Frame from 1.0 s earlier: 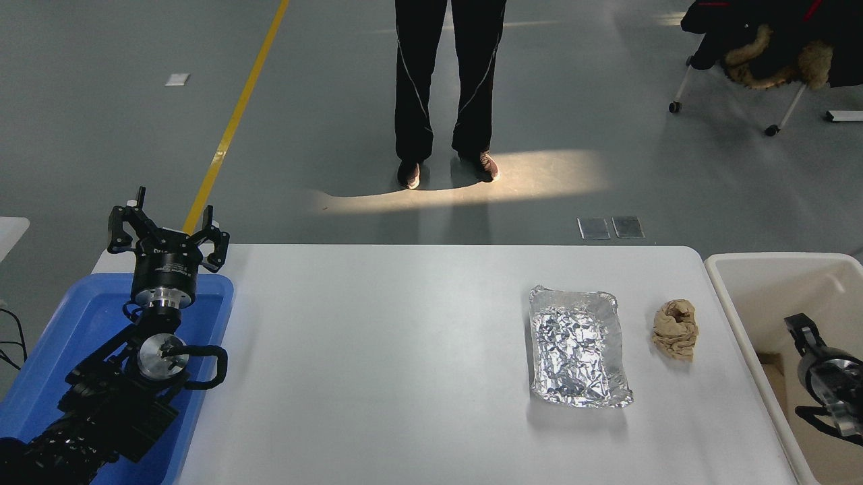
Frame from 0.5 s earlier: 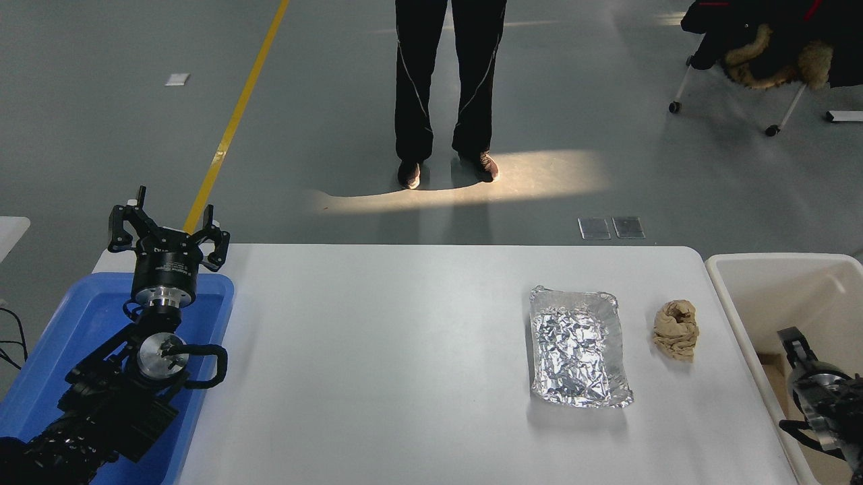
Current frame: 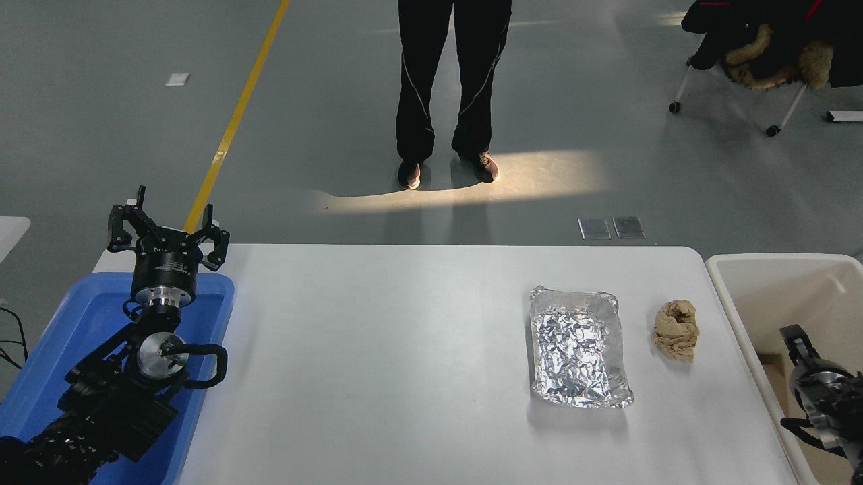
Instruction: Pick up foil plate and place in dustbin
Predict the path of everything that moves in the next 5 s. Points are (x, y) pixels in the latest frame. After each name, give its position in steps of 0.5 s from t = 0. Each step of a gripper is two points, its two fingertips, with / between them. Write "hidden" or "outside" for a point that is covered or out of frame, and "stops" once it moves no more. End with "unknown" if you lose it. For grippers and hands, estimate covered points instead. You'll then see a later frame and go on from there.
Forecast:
aluminium foil plate: (578, 348) (578, 348) (578, 348) (578, 348) (578, 348) (578, 348) (578, 348) (578, 348) (582, 342) (593, 324) (599, 283)
robot's right gripper: (795, 340)/(819, 391) (783, 271)/(812, 321) (673, 200)/(729, 239) (583, 216)/(656, 249) (586, 264)/(652, 288) (577, 331)/(632, 349) (582, 342)/(631, 358) (595, 341)/(638, 355) (609, 361)/(609, 361) (620, 344)/(620, 344) (648, 289)/(648, 289)

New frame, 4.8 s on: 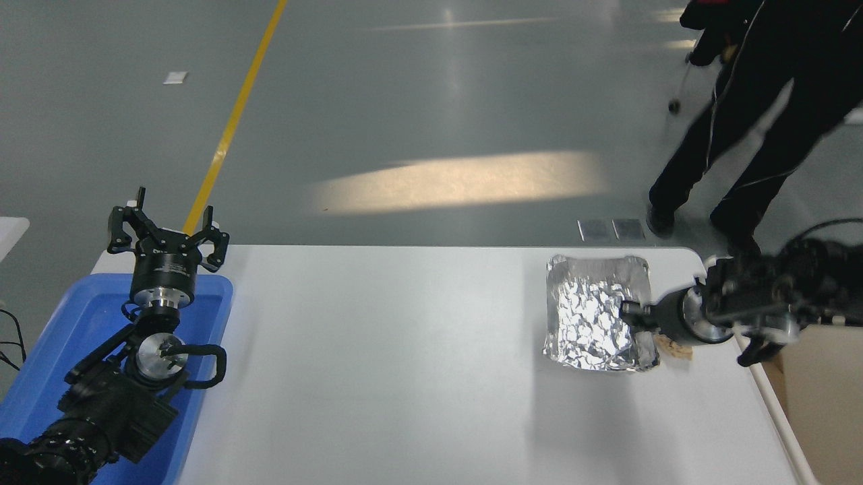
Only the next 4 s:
aluminium foil plate: (600, 314) (596, 231) (668, 216) (761, 251) (810, 310) hidden hidden hidden hidden
robot's right gripper: (642, 321)/(642, 321) (645, 245)/(645, 245) (683, 233)/(683, 233) (805, 275)/(805, 275) outside (847, 345)/outside (755, 276)/(803, 317) (640, 245)/(700, 275) unknown

